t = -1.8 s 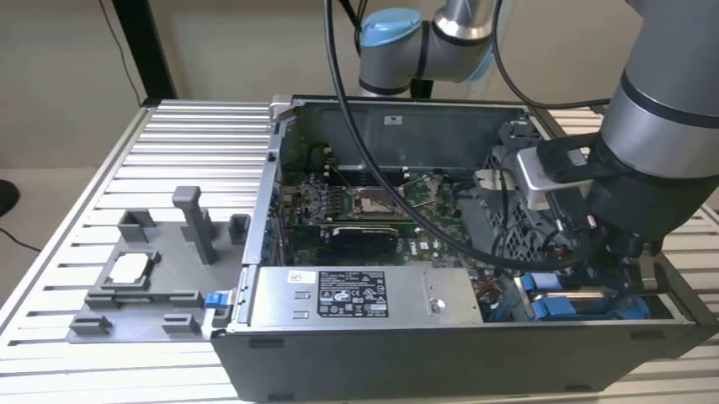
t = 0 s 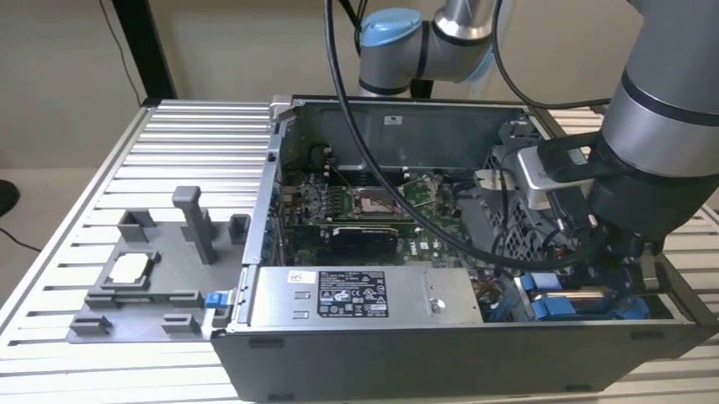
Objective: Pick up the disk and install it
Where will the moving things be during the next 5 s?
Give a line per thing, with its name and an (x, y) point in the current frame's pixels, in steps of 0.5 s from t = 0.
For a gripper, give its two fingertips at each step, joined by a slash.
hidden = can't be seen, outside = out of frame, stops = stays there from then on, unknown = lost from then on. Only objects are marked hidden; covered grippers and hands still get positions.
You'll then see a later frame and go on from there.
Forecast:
black robot gripper: (606, 305)/(580, 266) (606, 305)/(580, 266) (606, 305)/(580, 266) (605, 304)/(579, 264) (604, 302)/(578, 262) (602, 297)/(577, 259) (602, 296)/(576, 258) (598, 289)/(579, 263) (593, 282)/(583, 267) (591, 276)/(586, 268) (589, 275)/(584, 268)

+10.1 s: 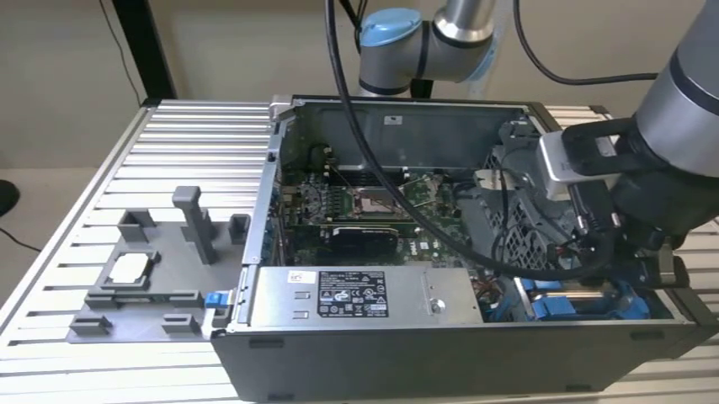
black drive cable connector: hidden hidden (612, 270) (620, 270) (627, 270) (633, 269) (635, 270) stops
black robot gripper: (593, 276)/(589, 268) (601, 276)/(597, 268) (609, 275)/(604, 267) (617, 274)/(612, 266) (624, 273)/(620, 265) (631, 272)/(626, 264) (635, 271)/(630, 263) (638, 271)/(634, 262) (642, 271)/(638, 262) stops

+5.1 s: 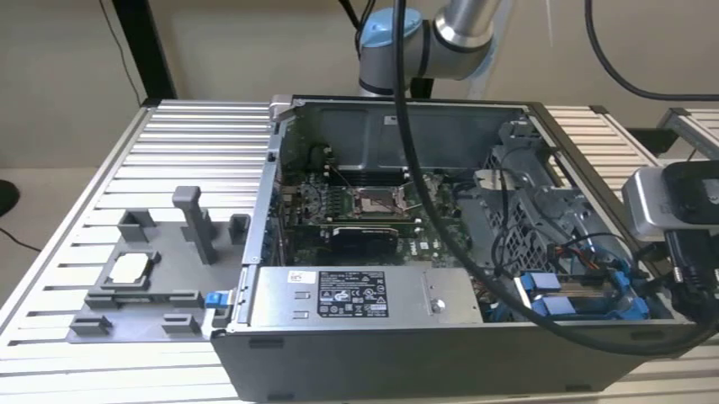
black robot gripper: (645, 270)/(640, 261) (643, 268)/(639, 259) (642, 267)/(638, 258) (641, 267)/(637, 258) (640, 266)/(635, 257) (639, 266)/(634, 257) (638, 268)/(634, 257) (638, 272)/(634, 258) (637, 277)/(634, 259) (631, 280)/(629, 257) (624, 281)/(622, 258)

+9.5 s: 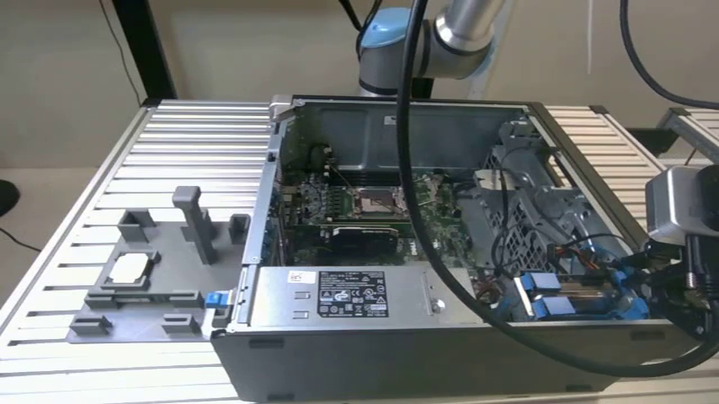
black robot gripper: (624, 283)/(622, 261) (623, 279)/(622, 264) (622, 276)/(621, 267) (625, 277)/(624, 269) (627, 279)/(626, 271) (630, 281)/(629, 273) (633, 284)/(632, 275) (635, 289)/(634, 274) stops

